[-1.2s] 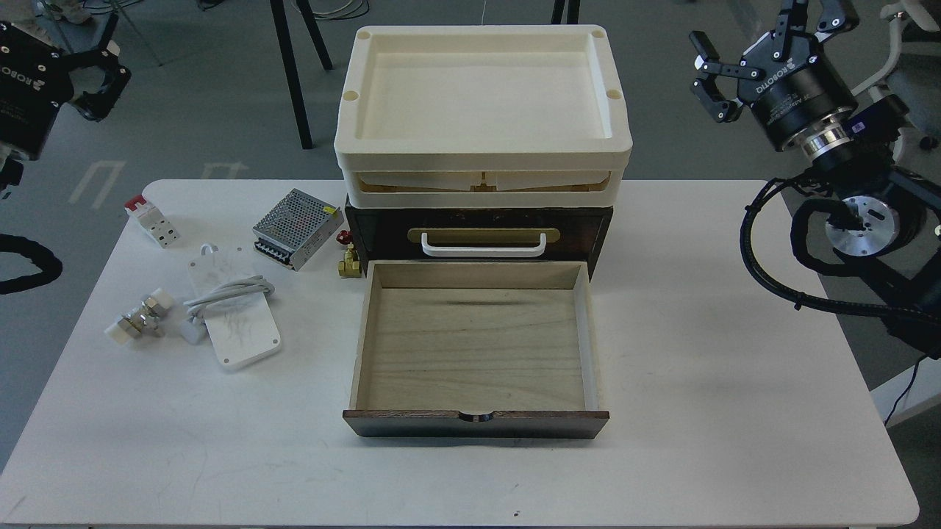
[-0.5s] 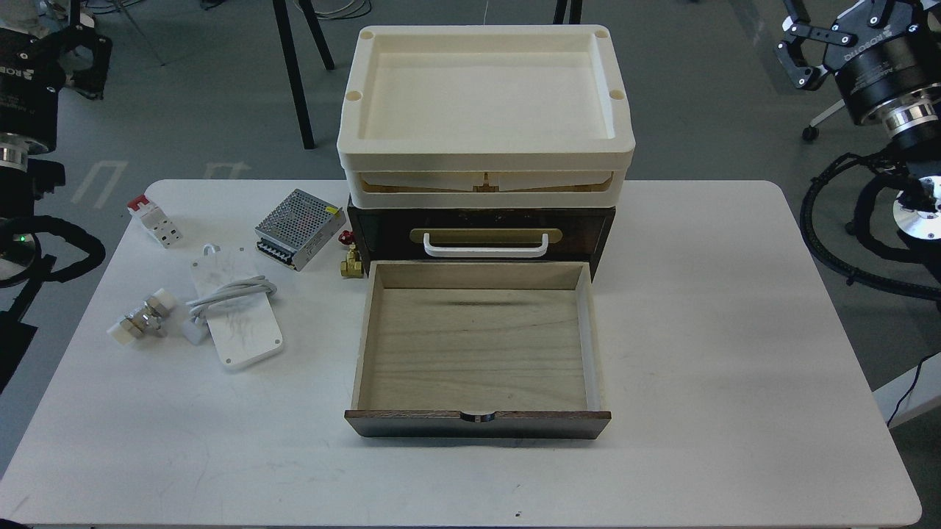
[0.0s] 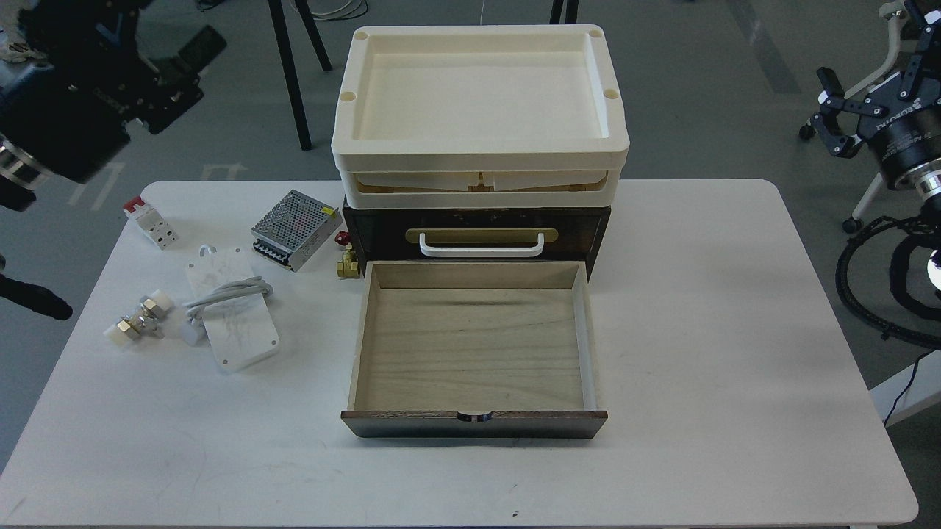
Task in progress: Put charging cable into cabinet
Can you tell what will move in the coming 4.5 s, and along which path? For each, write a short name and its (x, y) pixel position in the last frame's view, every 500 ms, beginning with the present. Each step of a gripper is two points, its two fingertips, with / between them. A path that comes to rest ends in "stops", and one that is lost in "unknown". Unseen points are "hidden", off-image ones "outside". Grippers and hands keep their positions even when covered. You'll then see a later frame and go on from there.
white power strip with coiled cable: (234, 307) (234, 307) (234, 307) (237, 309) (258, 309) (346, 313) (459, 331) (465, 338) (470, 345) (470, 345)
robot's left gripper: outside/(226, 47) (251, 303)/(204, 287) (249, 296)/(207, 280) (244, 289)/(232, 284) (237, 270)/(237, 270) (298, 260)/(298, 260) (426, 287)/(426, 287) (430, 293)/(413, 308) (380, 259)/(362, 280) unknown
robot's right gripper: (910, 5)/(829, 67) (914, 24)/(835, 84) (914, 30)/(835, 89) (908, 54)/(833, 111) (909, 62)/(834, 118) (925, 63)/(849, 118) stops

